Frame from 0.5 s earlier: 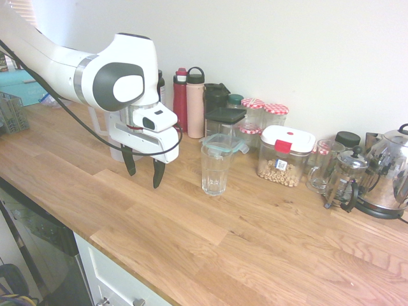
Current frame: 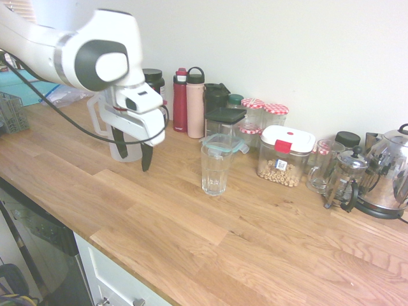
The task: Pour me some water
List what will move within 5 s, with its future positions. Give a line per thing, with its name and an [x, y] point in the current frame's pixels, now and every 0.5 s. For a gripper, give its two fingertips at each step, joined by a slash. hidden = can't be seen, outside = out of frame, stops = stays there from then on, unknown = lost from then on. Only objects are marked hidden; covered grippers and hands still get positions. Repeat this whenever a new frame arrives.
translucent pitcher with blue lid: [122, 121] [122, 121] [122, 121] [122, 121] [121, 121] [120, 120] [108, 120] [124, 138] [158, 169] [191, 191] [224, 176]
gripper: [148, 161]/[128, 151] [91, 124]/[74, 115] [99, 108]/[84, 101] [111, 107]/[96, 101] [106, 107]/[97, 103] [103, 108]/[100, 106] [89, 97]/[88, 96] [89, 109]/[86, 108] [114, 134]/[111, 133] [190, 171]/[186, 171] [244, 139]/[240, 139]

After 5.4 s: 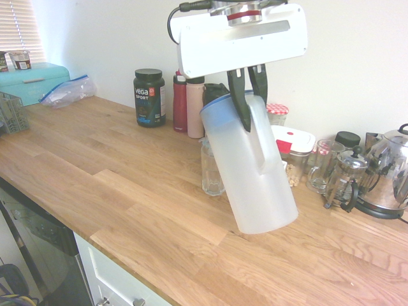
translucent pitcher with blue lid: [251, 163] [252, 172] [244, 172] [241, 170] [232, 156] [213, 156] [166, 156] [134, 118] [127, 114] [123, 112] [126, 116]
gripper: [253, 118]/[250, 119] [246, 124]/[243, 125] [239, 126]/[236, 128] [242, 128]/[239, 130] [248, 111]/[245, 112] [225, 129]/[221, 128] [172, 139]/[169, 138] [126, 111]/[124, 110] [93, 95]/[91, 94] [101, 95]/[99, 94] [110, 106]/[109, 105]

